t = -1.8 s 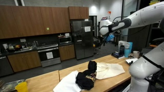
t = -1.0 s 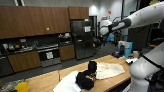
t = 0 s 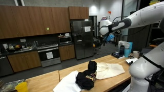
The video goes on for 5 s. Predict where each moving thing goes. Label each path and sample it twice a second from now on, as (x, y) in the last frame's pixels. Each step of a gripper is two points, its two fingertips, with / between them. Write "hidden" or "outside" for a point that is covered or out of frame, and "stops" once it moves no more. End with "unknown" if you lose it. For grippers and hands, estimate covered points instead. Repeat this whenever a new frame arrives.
gripper: (104, 46)/(100, 49) (104, 46)/(100, 49) (104, 46)/(100, 49) (104, 46)/(100, 49) (104, 46)/(100, 49) (104, 46)/(100, 49) (104, 46)/(100, 49) (104, 46)/(100, 49) (104, 46)/(100, 49) (106, 46)/(103, 49) (123, 41)/(121, 43)

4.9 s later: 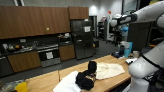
gripper: (119, 43)/(117, 46) (125, 35)/(123, 38) (126, 32)/(125, 36) (126, 33)/(126, 37) (134, 27)/(135, 32) (138, 14)/(145, 15) (135, 12)/(143, 12) (135, 12)/(143, 12) (135, 12)/(142, 13) (129, 20)/(133, 22) (127, 31)/(130, 34)

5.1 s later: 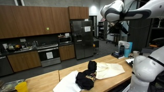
gripper: (126, 32)/(130, 35) (125, 33)/(127, 38) (125, 32)/(126, 37) (122, 38)/(120, 44) (117, 45)/(112, 50) (117, 50)/(113, 56) (115, 51)/(111, 56) (106, 54)/(100, 57) stops

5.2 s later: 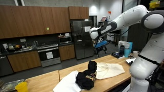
cream cloth tote bag: (109, 71) (109, 71) (109, 71) (109, 71) (109, 71) (110, 70) (111, 70) (112, 69) (109, 63) (112, 59) (120, 58)
gripper: (106, 54)/(99, 57) (105, 55)/(98, 57) (104, 60)/(98, 62) (103, 65)/(97, 67) (102, 68)/(96, 70) (102, 70)/(96, 72) (102, 71)/(98, 72) (101, 69)/(101, 69) (102, 60)/(102, 60) (111, 47)/(110, 47) (127, 46)/(127, 46)

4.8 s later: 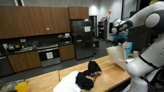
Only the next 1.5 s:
cream cloth tote bag: (118, 56) (122, 60) (127, 64) (131, 68)
gripper: (121, 45)/(120, 45) (131, 49)/(130, 49) (129, 52)/(125, 52) (129, 52)/(125, 52)

